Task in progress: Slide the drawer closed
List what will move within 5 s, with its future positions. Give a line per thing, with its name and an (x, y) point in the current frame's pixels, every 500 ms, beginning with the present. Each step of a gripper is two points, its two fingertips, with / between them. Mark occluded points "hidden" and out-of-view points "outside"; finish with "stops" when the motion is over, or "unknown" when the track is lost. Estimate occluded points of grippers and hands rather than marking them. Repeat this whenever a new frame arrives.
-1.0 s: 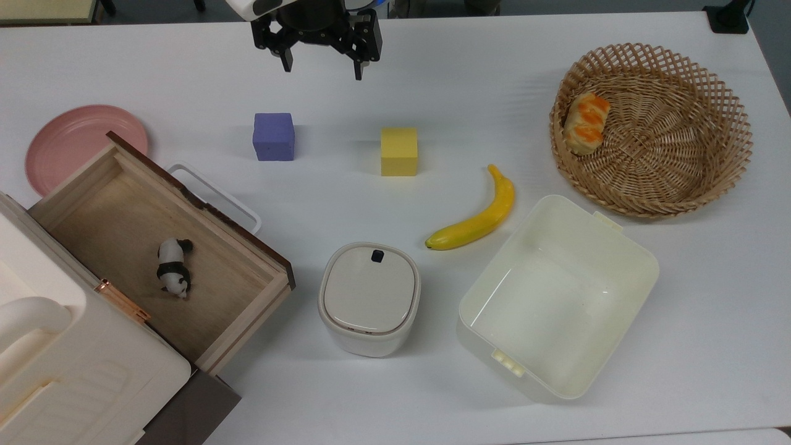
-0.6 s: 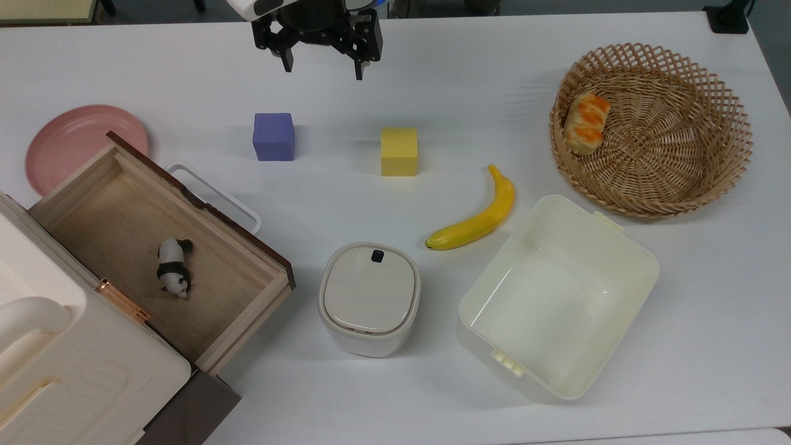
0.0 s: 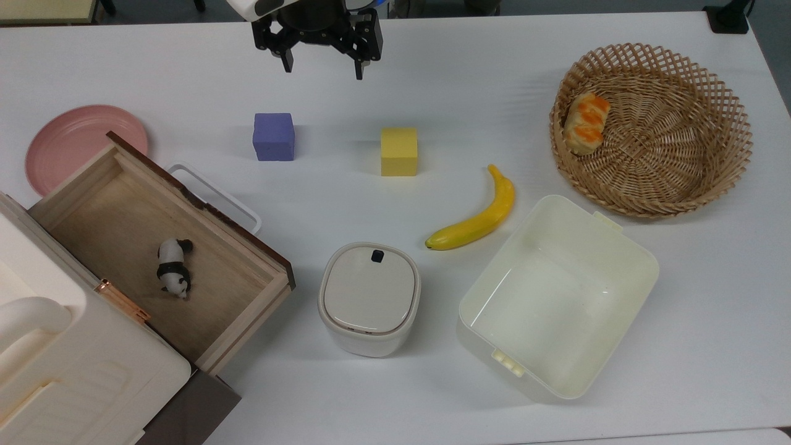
wooden drawer with white handle: (158, 251) (158, 251) (158, 251) (158, 251) (158, 251) (154, 255) (126, 281) (95, 310) (72, 329) stops
toy panda: (174, 267) (174, 267) (174, 267) (174, 267) (174, 267) (169, 272) (148, 292) hidden hidden hidden hidden
gripper: (293, 68)/(358, 74) (310, 74)/(344, 78) (325, 77)/(329, 78) (321, 82)/(322, 83) (282, 150)/(282, 150) (228, 196)/(229, 196) (195, 212)/(196, 212) (160, 243)/(160, 243) (135, 253)/(136, 254) (162, 215)/(163, 216) (279, 107)/(299, 109)

